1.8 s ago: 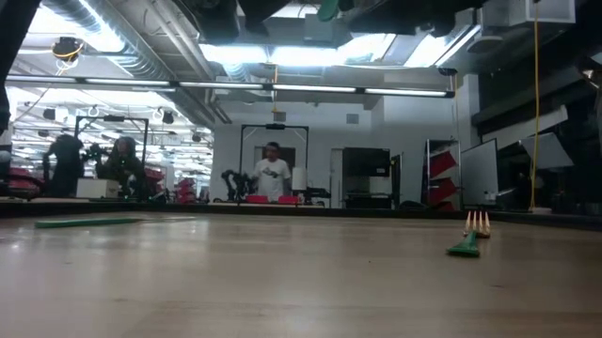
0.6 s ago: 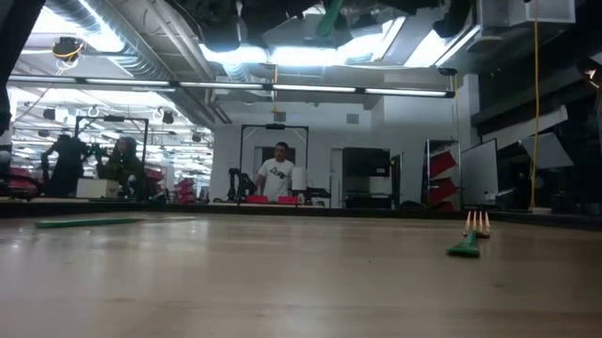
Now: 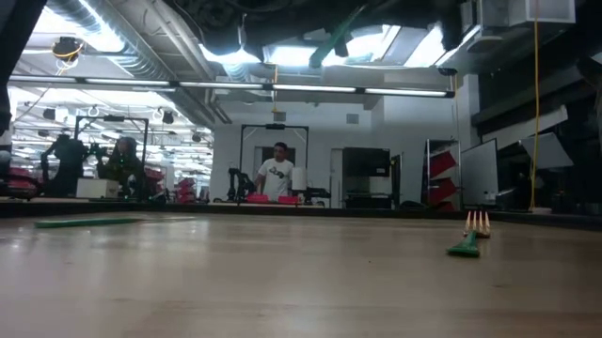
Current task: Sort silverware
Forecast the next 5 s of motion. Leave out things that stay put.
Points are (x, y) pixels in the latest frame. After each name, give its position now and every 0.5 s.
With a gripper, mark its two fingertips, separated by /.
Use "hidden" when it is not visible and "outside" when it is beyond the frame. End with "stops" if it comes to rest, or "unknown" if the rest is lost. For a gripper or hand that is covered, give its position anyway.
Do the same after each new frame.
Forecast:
green-handled gold spoon: (350, 23) (363, 30) (382, 41) (392, 50) (430, 18) hidden (588, 33) (585, 35) (576, 39) hidden hidden
robot's left gripper: outside (398, 5)/(398, 5) (402, 16)/(402, 16) (403, 18)/(403, 18) outside outside outside outside outside (464, 56)/(462, 41) (446, 150)/(443, 147)
robot's right gripper: (368, 14)/(368, 10) (416, 15)/(417, 11) outside outside outside outside outside outside outside (447, 6)/(446, 6) (455, 29)/(454, 30)

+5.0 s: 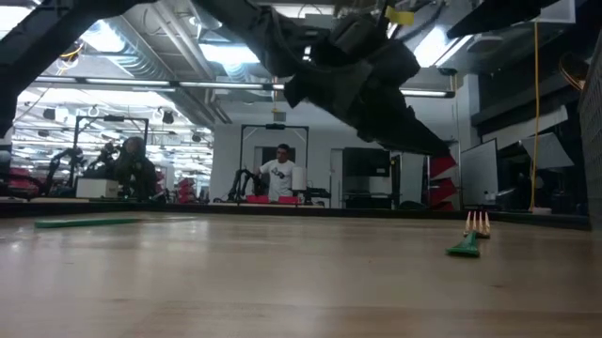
green-handled gold fork: (469, 237) (469, 237) (469, 237) (454, 236) (393, 231) (381, 230) (382, 230) (383, 230) (378, 229) (365, 225) (367, 225)
robot's left gripper: (446, 150)/(443, 147) (477, 188)/(474, 188) (497, 193)/(493, 196) (468, 236)/(464, 238) (399, 229)/(394, 228) (389, 204)/(390, 199) (379, 210)/(385, 206) (378, 220)/(385, 217) (391, 236)/(399, 234) (370, 249)/(373, 251) (375, 245)/(375, 246)
robot's right gripper: (455, 29)/(454, 30) (452, 40)/(451, 41) (450, 44)/(449, 46) (451, 45)/(450, 46) (452, 45)/(450, 47) (452, 45)/(450, 47) (458, 53)/(457, 55) (465, 55)/(463, 57) (466, 56)/(464, 58) stops

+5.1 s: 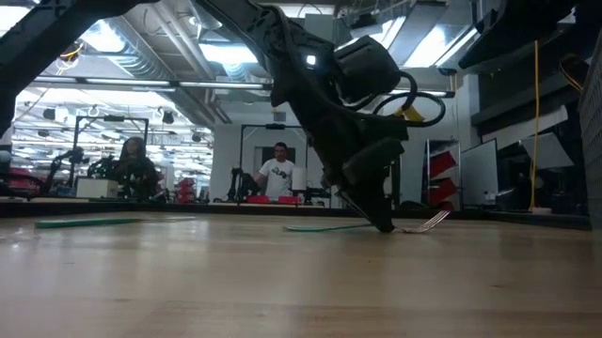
green-handled gold fork: (367, 225) (367, 182) (400, 111) hidden hidden hidden hidden hidden hidden hidden hidden
robot's left gripper: (381, 237)/(381, 237) (390, 185)/(391, 185) (425, 102)/(425, 102) outside outside outside outside outside outside outside (367, 37)/(377, 17)
robot's right gripper: (469, 59)/(466, 61) (472, 62)/(469, 63) (480, 38)/(478, 41) (505, 1)/(501, 5) outside outside/(473, 0) (474, 1)/(470, 6) (474, 1)/(470, 6) (474, 1)/(470, 6) outside/(476, 3) (487, 13)/(483, 18)

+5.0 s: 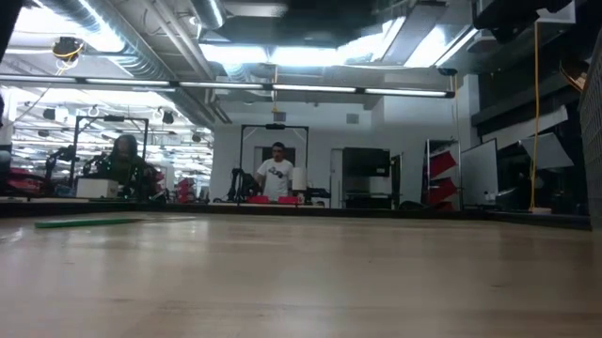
green-handled gold spoon: hidden hidden hidden hidden hidden hidden (36, 155) (119, 236) (190, 274) (242, 247) hidden
robot's left gripper: (367, 37)/(377, 17) (79, 13)/outside outside outside outside outside outside outside outside (18, 235)/(20, 234) (159, 181)/(159, 181)

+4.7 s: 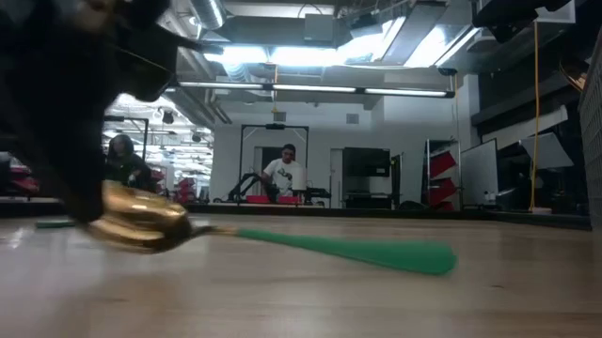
robot's left gripper: (92, 220)/(93, 219) (193, 113)/(193, 113) outside outside outside outside outside outside (42, 100)/(46, 96) outside outside
robot's right gripper: (486, 11)/(482, 16) (486, 11)/(482, 16) (486, 11)/(481, 16) (483, 5)/(479, 11) (484, 6)/(479, 11) (484, 6)/(479, 12) (484, 6)/(479, 12) (484, 6)/(479, 12) (485, 8)/(480, 13) (484, 8)/(480, 13) outside

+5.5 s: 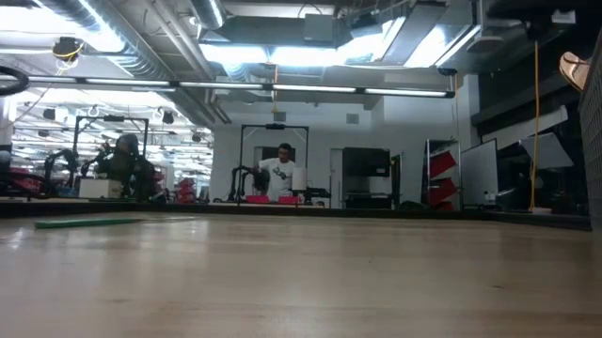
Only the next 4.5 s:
green-handled gold knife: hidden hidden (2, 240) (15, 239) (59, 232) (132, 214) (247, 165) (321, 70) hidden (544, 4)
robot's left gripper: outside outside outside outside (49, 239)/(51, 238) (161, 213)/(163, 211) (261, 161)/(263, 158) (326, 68)/(328, 63) outside outside
robot's right gripper: (497, 3)/(495, 7) (500, 66)/(497, 70) (503, 67)/(499, 73) (503, 67)/(498, 72) (504, 67)/(499, 73) (504, 67)/(499, 73) (504, 69)/(499, 74) (504, 69)/(499, 74) (503, 67)/(498, 72) (503, 63)/(498, 69)

